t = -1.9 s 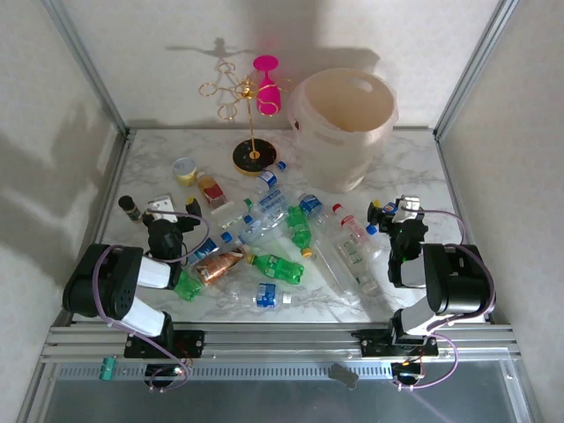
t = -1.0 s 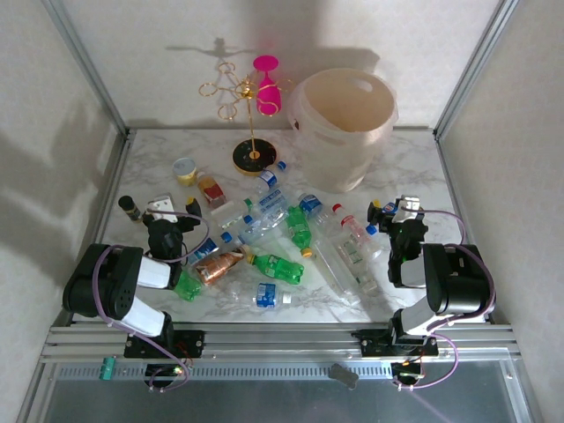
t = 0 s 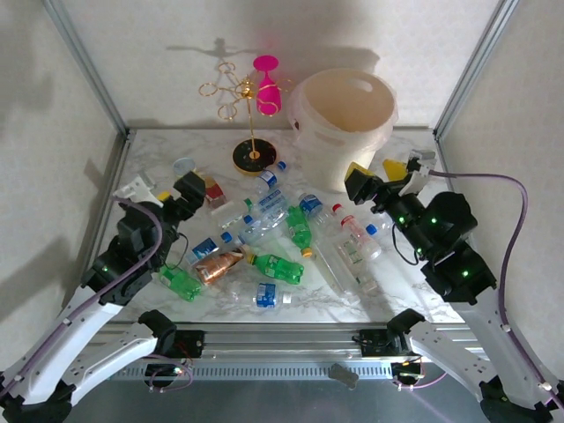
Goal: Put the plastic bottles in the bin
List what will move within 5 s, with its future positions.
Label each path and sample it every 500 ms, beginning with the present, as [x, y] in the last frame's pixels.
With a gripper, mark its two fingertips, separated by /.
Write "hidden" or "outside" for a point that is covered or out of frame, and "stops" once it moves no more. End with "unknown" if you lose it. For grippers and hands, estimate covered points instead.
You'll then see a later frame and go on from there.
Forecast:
clear bottle with blue cap: [389, 210] [389, 210] [389, 210] [389, 210] [399, 153] [409, 97] [398, 73] [354, 99] hidden hidden hidden
robot's left gripper: [174, 200]/[188, 175] [202, 232]/[222, 208] [228, 211]/[254, 197] [233, 212]/[258, 200] [230, 207]/[257, 194] [200, 190]/[227, 174] [203, 197]/[231, 183] [204, 195]/[231, 181] [204, 195]/[232, 181] [203, 205]/[228, 186] [155, 254]/[171, 223]
robot's right gripper: [354, 162]/[386, 160] [372, 208]/[398, 224] [382, 195]/[404, 213] [384, 205]/[399, 221] [397, 197]/[406, 207] [421, 118]/[433, 129] [382, 61]/[397, 66] [338, 95]/[352, 96] [335, 100]/[357, 101] [345, 79]/[370, 84] [343, 134]/[366, 139]

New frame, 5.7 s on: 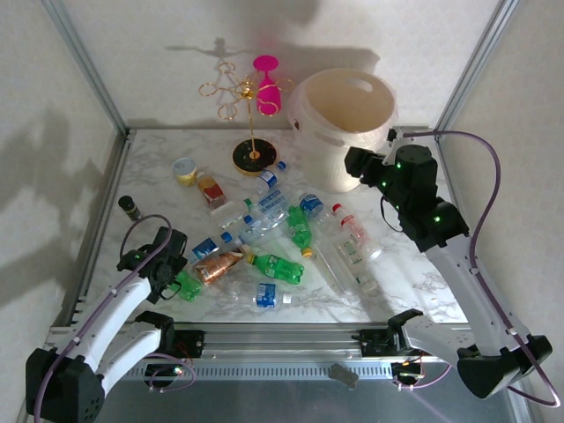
green bottle with yellow cap: [177, 280] [177, 278] [176, 267] [187, 229] [249, 193] [263, 182] [279, 168] [337, 106] [356, 79] hidden hidden
robot's left gripper: [157, 295]/[167, 266] [168, 287]/[175, 264] [165, 276]/[171, 255] [177, 234]/[188, 217] [246, 191]/[252, 181] [263, 181]/[263, 176] [267, 180]/[267, 171] [216, 176]/[234, 163] [210, 203]/[234, 192] [209, 205]/[233, 194] [205, 205]/[231, 193]
robot's right gripper: [356, 149]/[380, 154] [358, 149]/[382, 154] [359, 148]/[385, 155] [332, 157]/[354, 157] [276, 194]/[290, 183] [262, 201]/[270, 185] [261, 192]/[266, 184] [326, 114]/[339, 115] [348, 85]/[363, 89] [341, 108]/[359, 111] [341, 106]/[364, 110]

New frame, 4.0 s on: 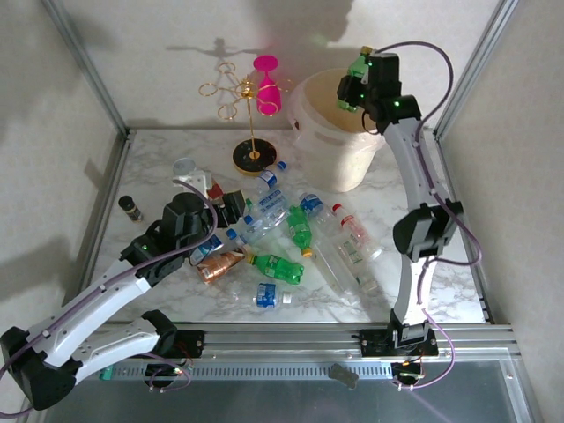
bottle with red and gold label: [210, 189] [210, 189] [210, 189] [210, 189] [210, 189] [208, 184] [206, 176] [204, 167] [234, 185] [275, 206] [285, 207]
robot's left gripper: [210, 203]/[234, 192] [209, 205]/[233, 194] [205, 205]/[231, 193] [189, 201]/[210, 182] [195, 191]/[213, 171] [208, 192]/[225, 176] [207, 197]/[220, 186] [204, 176]/[215, 164] [246, 195]/[261, 189] [273, 209]/[289, 215] [279, 207]/[295, 215]
robot's right gripper: [348, 85]/[363, 89] [341, 108]/[359, 111] [341, 105]/[364, 109] [336, 110]/[363, 112] [347, 152]/[374, 152] [363, 157]/[392, 157] [365, 158]/[395, 158] [363, 156]/[394, 156] [340, 175]/[366, 173] [312, 165]/[326, 163] [283, 179]/[291, 177]

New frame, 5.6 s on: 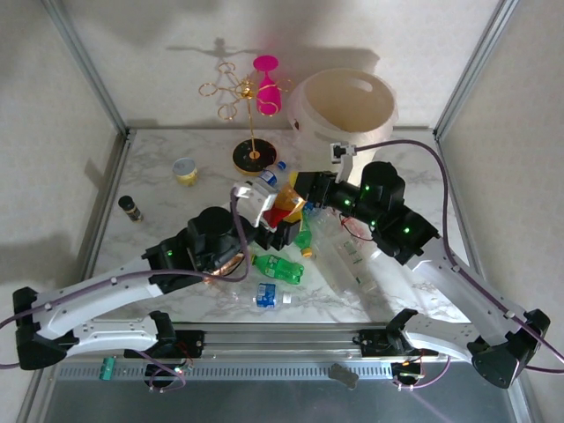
bottle with red and gold label: [287, 203] [351, 123] [353, 100] [343, 111] [343, 118] hidden hidden hidden hidden hidden hidden
robot's left gripper: [267, 200]/[297, 212] [226, 198]/[260, 201] [224, 205]/[259, 207] [223, 205]/[258, 207] [225, 204]/[259, 205] [240, 215]/[271, 219] [236, 244]/[265, 236] [223, 295]/[243, 269] [227, 312]/[250, 286] [244, 306]/[263, 277] [239, 291]/[250, 267]
robot's right gripper: [294, 172]/[300, 172] [367, 99]/[375, 103] [370, 56]/[377, 60] [337, 93]/[345, 95] [333, 92]/[352, 94] [334, 97]/[357, 98] [332, 166]/[351, 165] [345, 181]/[364, 181] [354, 184]/[373, 184] stops

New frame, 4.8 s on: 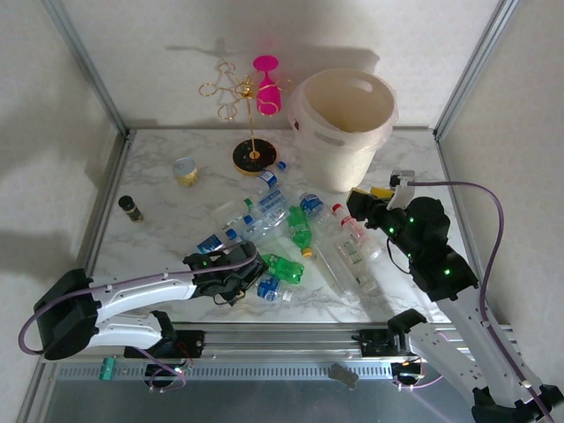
clear bottle with blue label and white cap: [259, 284] [260, 282] [266, 266] [276, 238] [285, 216] [281, 216] [277, 214] [321, 145] [356, 87] hidden hidden
green bottle with yellow cap: [277, 268] [279, 266] [281, 264] [283, 260] stops
robot's left gripper: [242, 296]/[256, 269] [239, 285]/[248, 266] [245, 267]/[255, 250] [244, 211]/[258, 200] [278, 192]/[292, 188] [280, 188]/[291, 187] [274, 186]/[289, 185] [203, 180]/[222, 171] [215, 201]/[240, 193] stops
robot's right gripper: [355, 188]/[374, 187] [355, 190]/[375, 190] [357, 186]/[378, 187] [330, 188]/[351, 185] [299, 207]/[308, 192] [283, 217]/[286, 204] [278, 213]/[279, 203] [305, 142]/[320, 139] [352, 84]/[371, 86] [335, 103]/[351, 103] [329, 106]/[354, 105]

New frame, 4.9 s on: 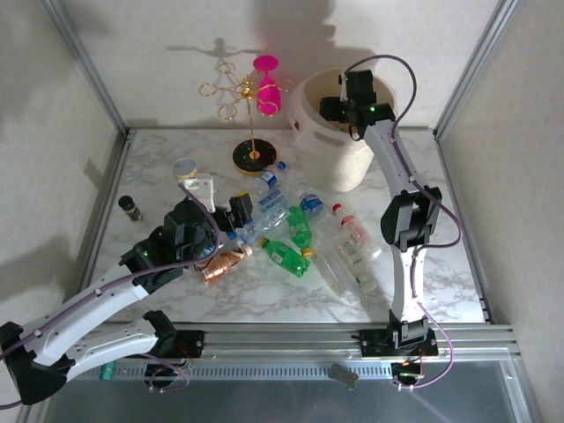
green bottle with yellow cap: [285, 256] [285, 256] [285, 256] [285, 256] [284, 257] [282, 259] [280, 260] [299, 206] [324, 138] [362, 72] [345, 100]
robot's left gripper: [215, 200]/[242, 192] [217, 202]/[243, 193] [209, 219]/[234, 206] [208, 218]/[233, 209] [210, 216]/[235, 210] [211, 215]/[236, 209] [212, 216]/[238, 210] [201, 197]/[227, 186] [204, 189]/[227, 176] [222, 199]/[251, 193] [221, 201]/[248, 196]
robot's right gripper: [330, 106]/[353, 106] [337, 94]/[363, 94] [317, 146]/[342, 140] [277, 240]/[296, 227] [276, 258]/[293, 244] [276, 263]/[292, 250] [274, 263]/[287, 252] [267, 238]/[280, 228] [315, 143]/[332, 140] [357, 73]/[373, 76] [341, 100]/[355, 102]

